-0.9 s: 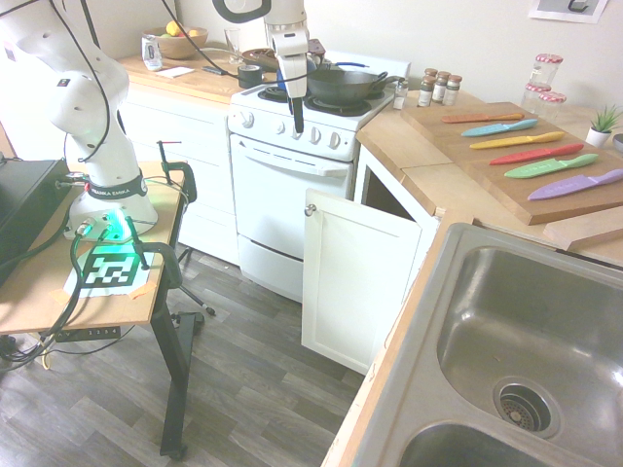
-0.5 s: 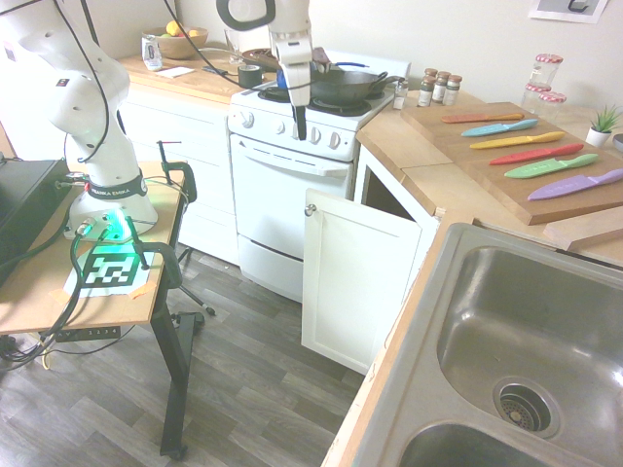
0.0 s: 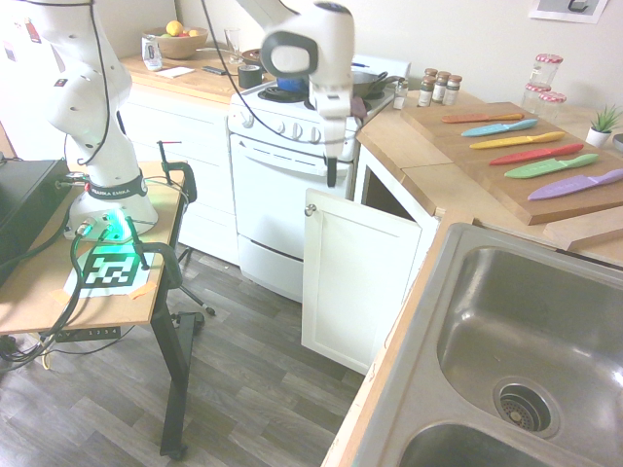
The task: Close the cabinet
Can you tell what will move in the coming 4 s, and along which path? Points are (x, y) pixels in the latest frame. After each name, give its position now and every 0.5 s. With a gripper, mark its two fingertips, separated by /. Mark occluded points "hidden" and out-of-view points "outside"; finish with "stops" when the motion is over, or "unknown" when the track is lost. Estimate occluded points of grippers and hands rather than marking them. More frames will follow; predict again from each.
white cabinet door: (354, 283) (354, 283) (354, 283) (354, 283) (354, 283) (354, 283) (361, 279) (368, 274) (372, 271)
gripper: (334, 192)/(333, 174) (340, 229)/(338, 209) (342, 231)/(337, 213) (342, 239)/(331, 222) (340, 232)/(331, 222) (337, 225)/(334, 222) (339, 211)/(339, 211) (343, 204)/(343, 204) (361, 178)/(361, 178)

